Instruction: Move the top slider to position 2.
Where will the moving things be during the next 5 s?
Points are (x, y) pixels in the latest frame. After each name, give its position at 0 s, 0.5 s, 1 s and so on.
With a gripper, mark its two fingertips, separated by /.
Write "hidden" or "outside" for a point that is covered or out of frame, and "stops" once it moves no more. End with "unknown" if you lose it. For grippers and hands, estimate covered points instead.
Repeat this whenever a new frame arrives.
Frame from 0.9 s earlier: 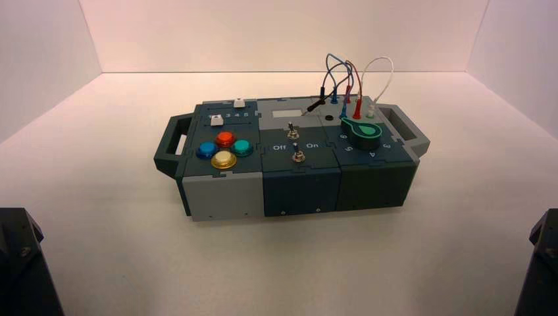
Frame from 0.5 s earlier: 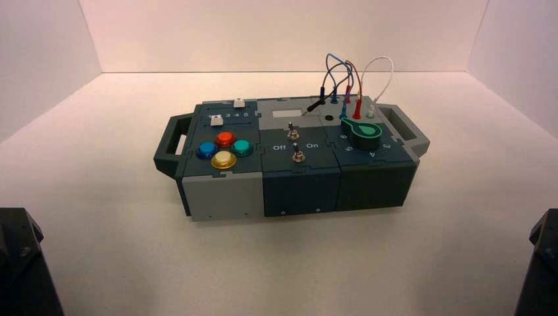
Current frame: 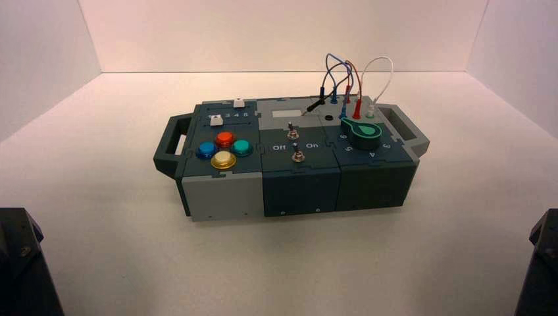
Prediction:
right gripper: outside outside outside (337, 17)/(340, 18) (303, 44)/(306, 45) (259, 78)/(262, 79) (255, 94)/(258, 95) (252, 99)/(256, 100) (249, 102)/(253, 102) (246, 103)/(250, 104) (245, 105)/(249, 106)

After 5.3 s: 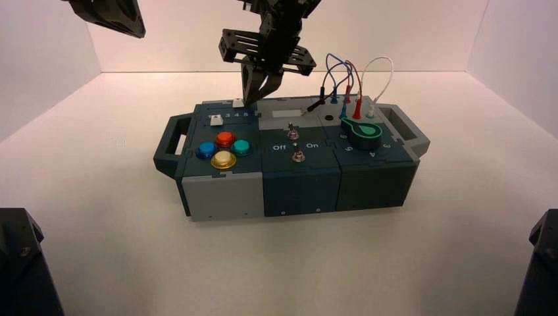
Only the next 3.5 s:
white slider knob: (238, 103) (233, 103) (229, 103) (227, 103) (225, 103) stops
right gripper: (244, 106)/(248, 106) (240, 107)/(243, 108) (236, 108)/(239, 109) (233, 108)/(236, 109) (231, 107)/(235, 108) stops

